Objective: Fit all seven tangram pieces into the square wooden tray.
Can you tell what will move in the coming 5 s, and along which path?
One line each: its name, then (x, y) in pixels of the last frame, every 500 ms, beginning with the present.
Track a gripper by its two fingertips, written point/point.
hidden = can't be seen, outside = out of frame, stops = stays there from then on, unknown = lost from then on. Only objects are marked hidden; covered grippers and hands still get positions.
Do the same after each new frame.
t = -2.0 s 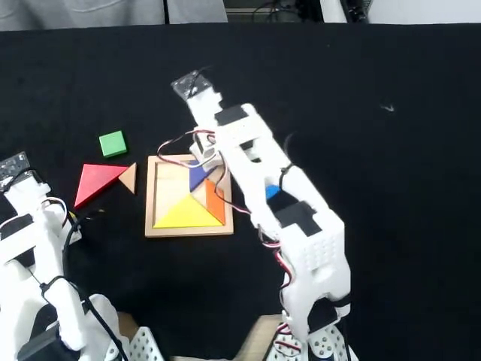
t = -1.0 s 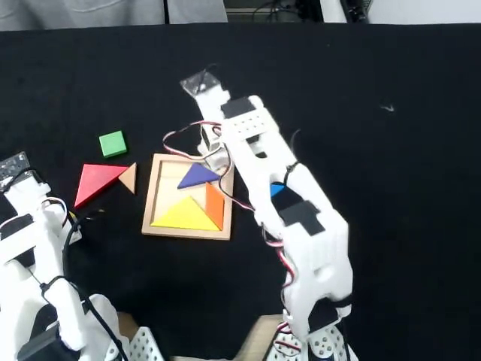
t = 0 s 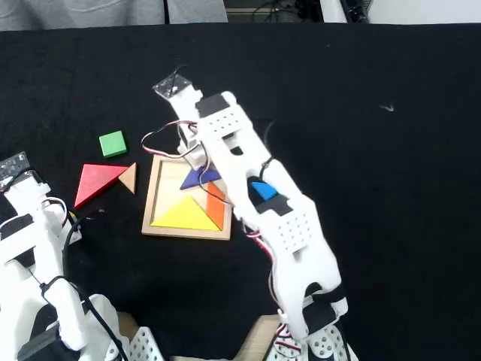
square wooden tray: (189, 196) (189, 196) (189, 197) (189, 198) (189, 198) (193, 197) (205, 195) (212, 194) stops
purple triangle: (199, 177) (201, 176) (198, 177) (195, 178) (196, 178) (206, 179) (224, 181) (234, 183) stops
large yellow triangle: (187, 216) (187, 216) (187, 216) (186, 217) (186, 217) (188, 214) (193, 209) (195, 206) stops
orange parallelogram: (215, 205) (215, 205) (215, 207) (214, 208) (214, 208) (216, 209) (222, 212) (225, 214) stops
left gripper: (77, 236)/(74, 238) (77, 236)/(74, 238) (77, 236)/(74, 238) (77, 236)/(74, 238) (77, 236)/(74, 238) (77, 236)/(74, 238) (77, 236)/(74, 238) (83, 225)/(80, 227) (98, 199)/(94, 200) (129, 172)/(124, 172) (162, 161)/(157, 160)
right gripper: (201, 168)/(206, 166) (210, 165)/(214, 163) (216, 173)/(220, 170) (207, 178)/(211, 175) (193, 170)/(197, 167) (198, 170)/(202, 167) (220, 169)/(224, 166) (238, 176)/(243, 173) (252, 195)/(257, 192) (261, 210)/(267, 208) (265, 215)/(270, 213)

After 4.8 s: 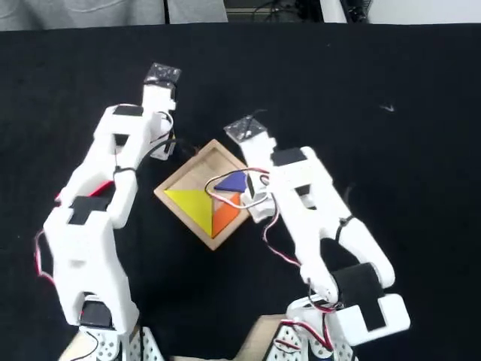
square wooden tray: (212, 194) (212, 194) (204, 199) (194, 202) stops
purple triangle: (234, 183) (237, 183) (221, 178) (205, 178) (201, 179) (201, 179) (200, 178) (195, 182) (195, 182) (195, 182) hidden
large yellow triangle: (195, 206) (195, 206) (198, 217) (192, 221) stops
left gripper: (160, 156)/(156, 156) (165, 168)/(159, 166) (155, 199)/(149, 197) (135, 203)/(128, 201) (102, 223)/(97, 224) (98, 234)/(93, 235) stops
right gripper: (263, 216)/(268, 214) (268, 214)/(274, 211) (256, 199)/(262, 197) (244, 188)/(249, 186) (224, 181)/(228, 178) (215, 174)/(219, 171) (222, 174)/(227, 171) (222, 189)/(226, 185) (189, 177)/(194, 174) (198, 186)/(201, 181) (204, 197)/(204, 192)

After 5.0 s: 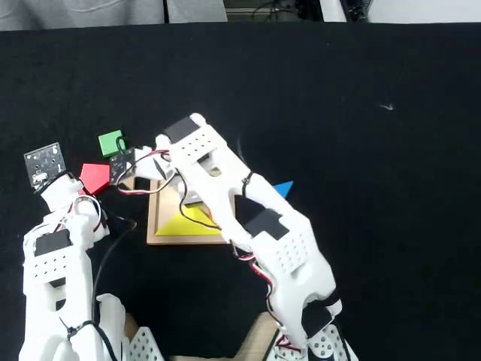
purple triangle: hidden (208, 176) (210, 175) hidden hidden hidden hidden hidden (197, 185) (197, 182) (203, 182)
large yellow triangle: (191, 222) (191, 222) (192, 223) (192, 223) (193, 223) (193, 223) (192, 222) (185, 221) (171, 219) stops
orange parallelogram: (218, 210) (219, 211) (220, 212) (221, 213) (222, 213) (222, 214) (221, 214) (214, 218) (202, 220) stops
right gripper: (204, 197)/(204, 192) (206, 196)/(207, 190) (207, 195)/(208, 190) (209, 195)/(210, 190) (211, 195)/(212, 190) (213, 196)/(213, 190) (215, 195)/(216, 189) (212, 191)/(214, 186) (205, 190)/(208, 185) (201, 185)/(204, 181) (207, 185)/(211, 183)

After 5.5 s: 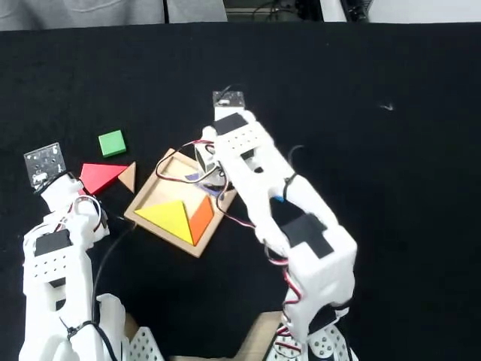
square wooden tray: (184, 202) (184, 202) (184, 202) (184, 202) (184, 202) (184, 202) (188, 201) (193, 198) (199, 196) (200, 199) (198, 205)
purple triangle: (208, 183) (208, 182) (208, 183) (208, 184) (210, 187) (213, 191) (218, 191) (224, 187) (230, 184) (231, 183) (227, 186)
large yellow triangle: (170, 218) (170, 218) (170, 218) (170, 218) (170, 218) (170, 218) (174, 217) (180, 214) (186, 212) (189, 216) (190, 224)
orange parallelogram: (201, 220) (201, 220) (201, 220) (201, 220) (200, 220) (200, 220) (204, 218) (210, 216) (217, 214) (220, 215) (221, 219)
right gripper: (213, 185)/(218, 184) (209, 171)/(214, 169) (208, 165)/(213, 163) (209, 164)/(214, 161) (210, 167)/(215, 165) (211, 174)/(216, 172) (213, 171)/(218, 168) (216, 160)/(221, 158) (219, 150)/(224, 148) (209, 155)/(213, 152) (189, 170)/(193, 167)

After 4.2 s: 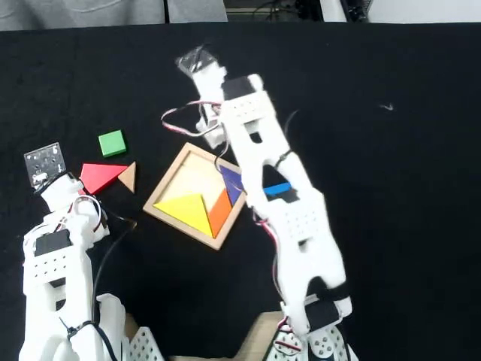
square wooden tray: (201, 195) (199, 201) (197, 208) stops
purple triangle: (233, 182) (229, 184) (225, 187) stops
large yellow triangle: (189, 211) (189, 220) (190, 228) stops
large red triangle: (95, 180) (95, 180) (95, 180) (95, 180) (95, 180) (95, 180) (95, 180) (95, 180) (95, 180) (93, 184) (81, 191)
small tan triangle: (129, 178) (129, 178) (129, 178) (129, 178) (129, 178) (129, 178) (129, 178) (129, 178) (129, 178) (132, 183) (134, 188)
left gripper: (98, 235)/(94, 237) (98, 235)/(94, 237) (98, 235)/(94, 237) (105, 233)/(98, 234) (113, 229)/(104, 229) (108, 201)/(78, 205) (116, 156)/(80, 178) (125, 154)/(92, 177) (130, 156)/(102, 176) (133, 162)/(111, 177) (109, 199)/(93, 210)
right gripper: (220, 146)/(225, 144) (201, 161)/(205, 158) (181, 176)/(185, 172) (212, 188)/(217, 185) (256, 200)/(261, 197) (268, 203)/(274, 201) stops

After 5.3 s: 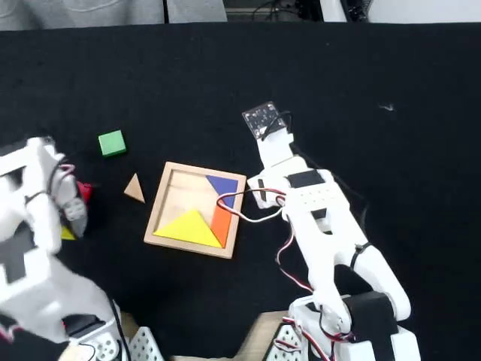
large red triangle: (71, 195) (67, 203) (67, 203) (66, 204) (65, 205) (65, 205) (65, 205) (65, 205) stops
left gripper: (82, 232)/(71, 239) (101, 194)/(73, 214) (97, 187)/(68, 211) (89, 184)/(58, 208) (80, 180)/(48, 205) (76, 173)/(44, 197) (116, 175)/(63, 196) (108, 183)/(58, 205) (100, 191)/(53, 214) (97, 193)/(51, 217) (96, 191)/(50, 216)

